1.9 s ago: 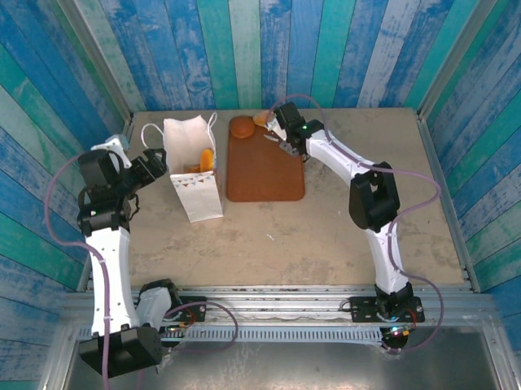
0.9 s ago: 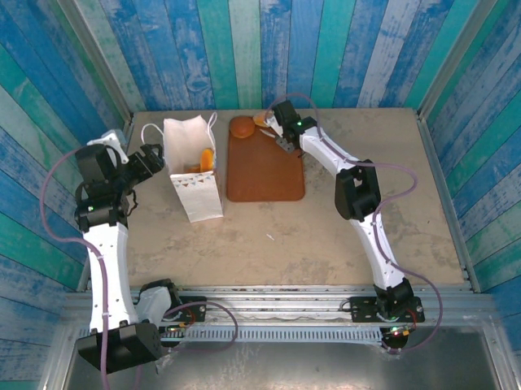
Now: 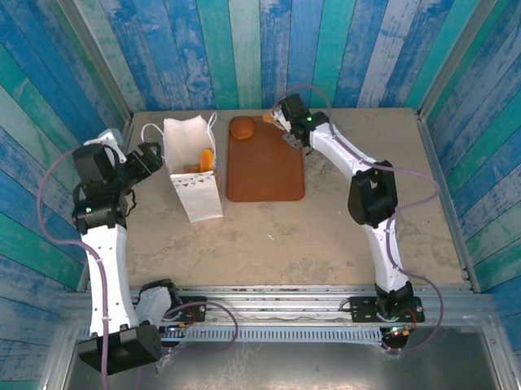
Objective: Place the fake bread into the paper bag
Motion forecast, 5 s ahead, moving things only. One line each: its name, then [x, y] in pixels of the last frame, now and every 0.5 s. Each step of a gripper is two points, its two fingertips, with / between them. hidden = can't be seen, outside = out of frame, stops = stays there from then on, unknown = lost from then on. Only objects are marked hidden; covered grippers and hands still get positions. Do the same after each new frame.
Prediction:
oblong orange bread roll: [274, 118] [267, 103] [256, 102] [228, 113] [189, 124] [177, 130] [182, 139] [186, 152] [187, 159] stops
metal tongs: [291, 132] [288, 131] [280, 136] [254, 146] [219, 157] [207, 159] [208, 164] [210, 167] [213, 164] [229, 156] [255, 148]
robot's left gripper: [134, 160]/[158, 145] [133, 160]/[156, 144] [142, 171]/[164, 153] [152, 171]/[169, 155] [160, 168]/[171, 156] [160, 168]/[169, 159] [160, 168]/[167, 161] [159, 169]/[167, 162] [159, 170]/[167, 162] [156, 169]/[167, 159] [142, 164]/[162, 148]
robot's right gripper: [296, 137]/[303, 129] [301, 128]/[310, 121] [291, 143]/[301, 135] [276, 147]/[287, 137] [231, 162]/[240, 151] [213, 177]/[223, 167] [218, 177]/[228, 168] [219, 182]/[230, 171] [217, 182]/[232, 170] [225, 171]/[241, 160] [267, 154]/[286, 145]

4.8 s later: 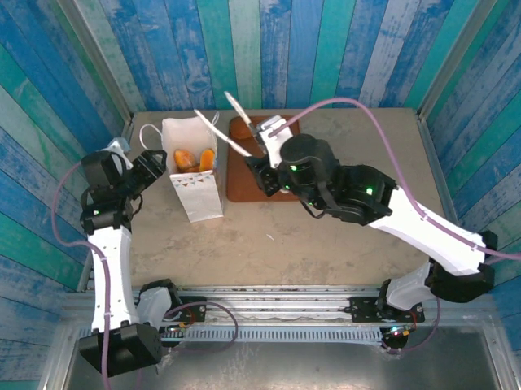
round brown bun: [242, 127] [242, 127] [242, 127] [242, 127] [242, 127] [242, 127] [242, 127] [242, 127] [243, 127] [253, 124] [269, 121]
metal tongs: [251, 148] [260, 148] [270, 148] [275, 149] [267, 148] [265, 142] [261, 142] [259, 141] [260, 140] [272, 141] [290, 146]
robot's left gripper: [150, 166]/[165, 153] [136, 163]/[158, 147] [140, 168]/[161, 153] [149, 171]/[169, 157] [150, 170]/[170, 156] [148, 168]/[169, 156] [146, 168]/[169, 155] [145, 167]/[168, 155] [143, 169]/[167, 156] [141, 166]/[164, 152] [146, 170]/[168, 155]
robot's right gripper: [245, 158]/[263, 147] [298, 156]/[316, 151] [294, 167]/[310, 164] [272, 158]/[285, 151] [265, 156]/[278, 147] [265, 149]/[279, 140] [261, 149]/[274, 139] [258, 150]/[271, 141] [259, 150]/[269, 143] [270, 144]/[279, 139] [291, 151]/[301, 146]

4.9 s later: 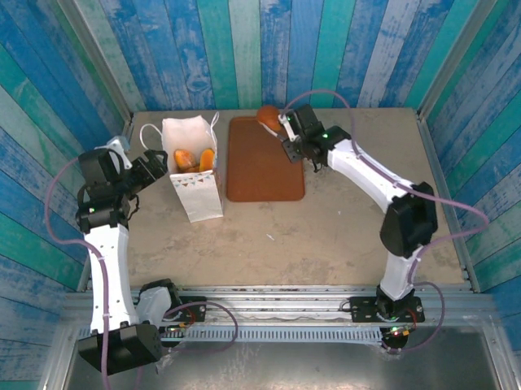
round brown bun: [269, 118] [265, 134] [254, 150] [225, 150] [192, 145] [181, 146] [185, 149] [190, 153] [188, 163] [187, 168] [187, 169]
metal tongs: [291, 141] [290, 163] [283, 179] [256, 178] [224, 173] [212, 171] [214, 171] [212, 172] [213, 169] [238, 162] [278, 158]
robot's left gripper: [143, 169]/[165, 154] [157, 168]/[173, 153] [159, 162]/[169, 153] [162, 160]/[166, 155] [163, 159]/[164, 157] [162, 160]/[163, 158] [161, 160]/[163, 158] [161, 160]/[163, 158] [161, 160]/[163, 158] [160, 160]/[168, 152] [145, 159]/[163, 143]
robot's right gripper: [289, 147]/[299, 142] [295, 171]/[306, 163] [292, 190]/[302, 180] [272, 192]/[282, 180] [229, 185]/[239, 174] [219, 181]/[230, 171] [219, 181]/[229, 172] [218, 184]/[233, 171] [219, 184]/[235, 170] [230, 172]/[248, 158] [281, 165]/[301, 153]

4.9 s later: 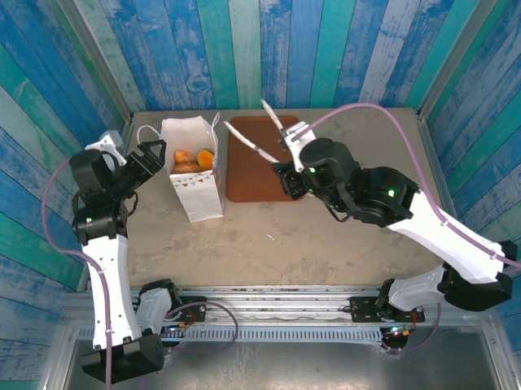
metal tongs: [273, 155] [310, 176] [292, 188] [287, 188] [289, 194] [290, 199] stops
robot's left gripper: [145, 158]/[163, 143] [146, 165]/[164, 148] [146, 167]/[164, 151] [144, 163]/[163, 147] [143, 159]/[162, 143] [141, 153]/[160, 138] [97, 150]/[124, 131] [100, 183]/[121, 160] [129, 194]/[150, 176] [135, 191]/[159, 177] [143, 184]/[168, 174]
robot's right gripper: [273, 164]/[293, 153] [309, 187]/[328, 180] [288, 197]/[304, 191] [278, 192]/[294, 186] [284, 211]/[303, 204] [284, 201]/[311, 192] [327, 178]/[359, 174] [367, 185]/[401, 183] [371, 191]/[405, 191] [364, 184]/[395, 185] [354, 182]/[382, 180]

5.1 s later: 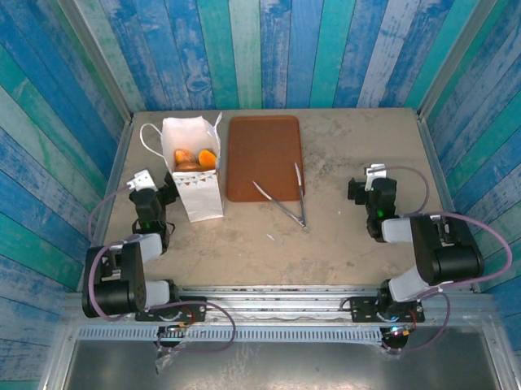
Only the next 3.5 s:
round brown bun: [188, 168] [190, 167] [197, 163] stops
white paper bag: [195, 167] [196, 167] [204, 165] stops
robot's left gripper: [144, 184]/[168, 174] [149, 182]/[175, 175] [155, 176]/[181, 171] stops

